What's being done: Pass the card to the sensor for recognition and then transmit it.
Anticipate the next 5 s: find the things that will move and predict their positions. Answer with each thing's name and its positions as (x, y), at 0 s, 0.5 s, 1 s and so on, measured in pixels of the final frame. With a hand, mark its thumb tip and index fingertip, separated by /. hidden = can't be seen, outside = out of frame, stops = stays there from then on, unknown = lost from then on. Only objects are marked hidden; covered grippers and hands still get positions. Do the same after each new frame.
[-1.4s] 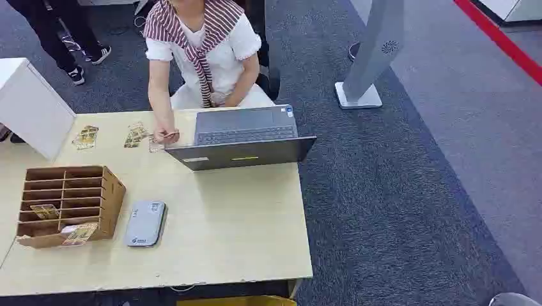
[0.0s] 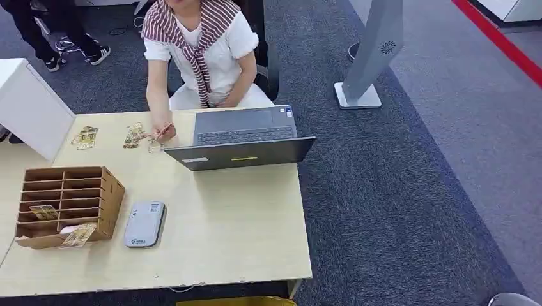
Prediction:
pale printed card: (164, 130) (137, 135) (110, 141) (108, 154) (108, 157) (109, 156) (111, 152) (117, 159) (130, 184) (136, 200) (138, 205)
robot hand: outside outside (108, 157)/(69, 102) (109, 171)/(76, 106) (111, 169)/(79, 107) (112, 164)/(89, 118) (111, 157)/(102, 134) (116, 162)/(116, 154) (130, 187)/(129, 179) (136, 202)/(136, 194) (138, 207)/(137, 199)
human hand on the left: (168, 128)/(160, 137) (139, 128)/(139, 133) (110, 128)/(117, 128) (108, 141)/(117, 139) (108, 145)/(117, 142) (109, 147)/(119, 146) (111, 146)/(120, 150) (129, 144)/(135, 151) (172, 140)/(169, 145) (184, 138)/(179, 143) (186, 137)/(182, 142)

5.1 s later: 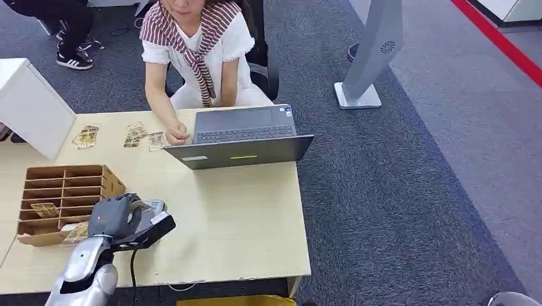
pale printed card: (138, 205) (133, 185) (128, 164) (124, 143) (103, 117) (92, 99) (121, 118) (148, 134) (152, 138) (153, 141) (151, 143)
robot hand: (138, 208)/(137, 199) (132, 188)/(131, 179) (125, 167)/(125, 159) (119, 147)/(119, 139) (102, 121)/(101, 112) (90, 104)/(85, 86) (99, 118)/(77, 61) (105, 126)/(81, 68) (116, 139)/(90, 83) (145, 229)/(131, 190) (137, 259)/(127, 220)
human hand on the left: (186, 137)/(182, 142) (165, 130)/(165, 146) (143, 122)/(149, 149) (122, 115)/(132, 153) (103, 102)/(110, 125) (93, 95)/(95, 105) (120, 112)/(113, 117) (146, 124)/(138, 130) (151, 129)/(141, 136) (151, 131)/(139, 139) (151, 133)/(139, 140)

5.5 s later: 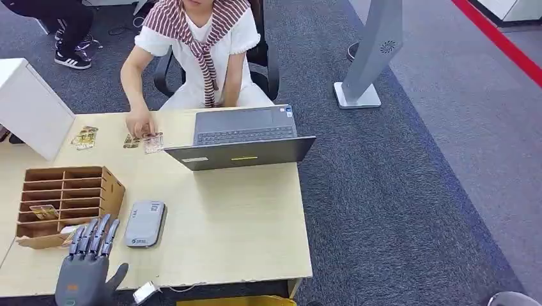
robot hand: (125, 265)/(117, 221) (108, 263)/(91, 219) (102, 260)/(85, 216) (97, 258)/(77, 213) (91, 256)/(69, 211) (88, 256)/(65, 211) (85, 256)/(62, 211) (83, 252)/(60, 206) (84, 247)/(61, 201) (85, 246)/(62, 200) (80, 241)/(66, 211)
human hand on the left: (153, 133)/(140, 138) (164, 112)/(159, 116) (180, 109)/(173, 113) outside outside outside outside outside outside outside outside

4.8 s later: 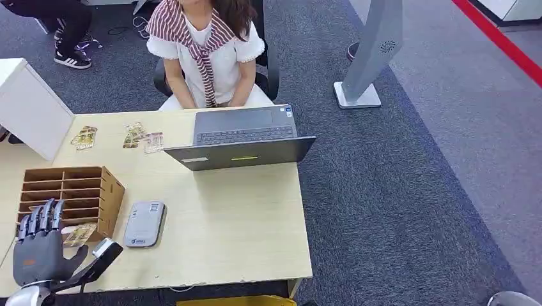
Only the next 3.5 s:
yellow printed card: (80, 234) (80, 229) (80, 229) (78, 230) (72, 216) (73, 194) (78, 129) (83, 119)
robot hand: (86, 246)/(62, 201) (72, 234)/(71, 227) (73, 234)/(72, 227) (72, 235)/(69, 227) (60, 223)/(59, 216) (61, 201)/(60, 194) (64, 134)/(64, 126) (75, 134)/(62, 107)
human hand on the left: outside outside outside (197, 91)/(205, 97) (162, 83)/(176, 93) (108, 114)/(113, 148) (72, 126)/(75, 139) (71, 116)/(72, 124)

